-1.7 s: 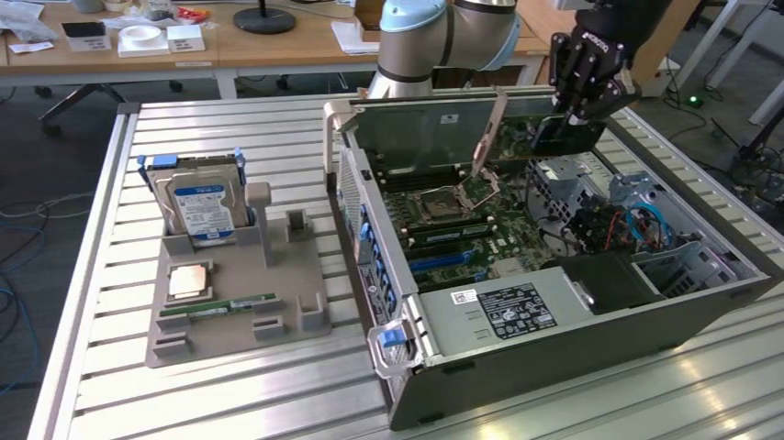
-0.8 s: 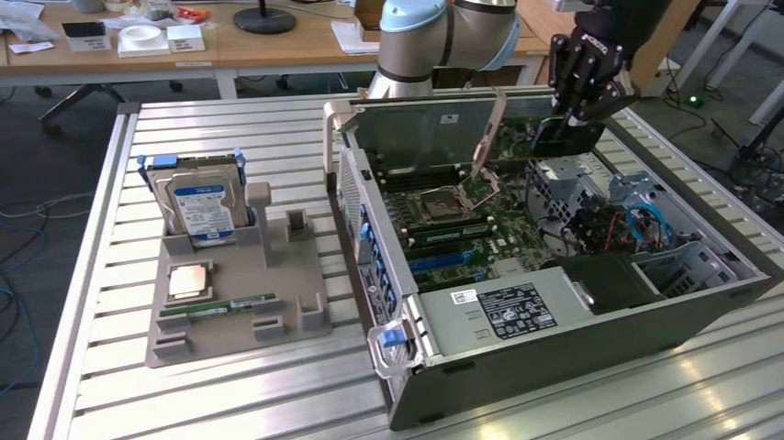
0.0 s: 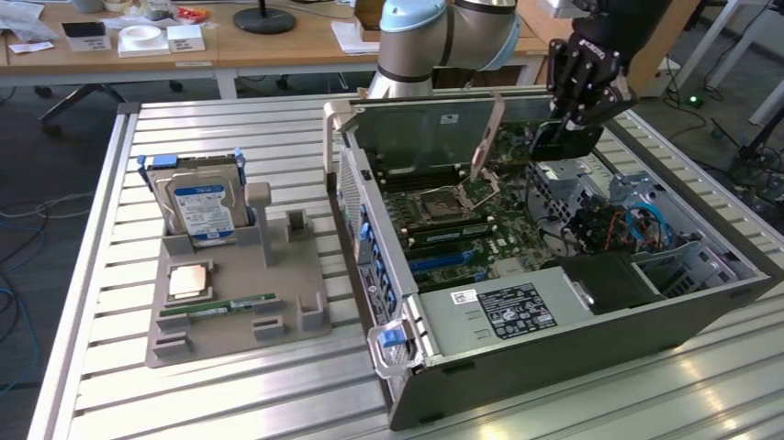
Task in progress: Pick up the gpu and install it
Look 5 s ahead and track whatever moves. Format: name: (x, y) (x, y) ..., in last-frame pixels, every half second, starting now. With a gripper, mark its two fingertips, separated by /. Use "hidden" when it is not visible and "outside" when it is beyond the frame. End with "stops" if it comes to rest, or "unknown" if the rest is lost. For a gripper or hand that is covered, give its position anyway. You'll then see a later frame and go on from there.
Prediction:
graphics card: (535, 143) (535, 145) (534, 146) (532, 148) (532, 150) (530, 152) (525, 155) (520, 157) (516, 160) (513, 163) (509, 165)
black robot gripper: (561, 138)/(557, 132) (560, 140)/(557, 134) (559, 142)/(556, 135) (558, 143)/(554, 137) (557, 145)/(553, 139) (555, 147)/(551, 141) (550, 150)/(546, 144) (545, 152)/(541, 146) (541, 155)/(537, 149) (537, 157)/(533, 151) (533, 159)/(529, 153)

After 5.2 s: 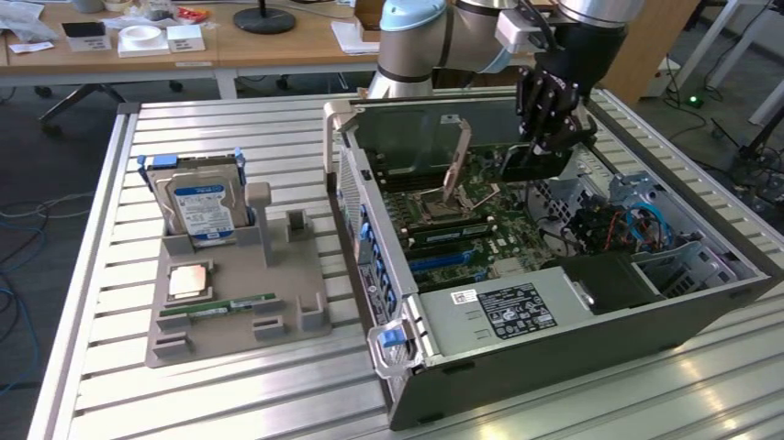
graphics card: (507, 166) (505, 169) (503, 170) (503, 173) (501, 175) (500, 178) (499, 180) stops
black robot gripper: (532, 160)/(528, 154) (529, 162)/(526, 156) (528, 164)/(524, 158) (526, 167)/(523, 160) (525, 169)/(523, 163) (524, 172)/(522, 166) (523, 174)/(521, 168) (522, 176)/(519, 169) stops

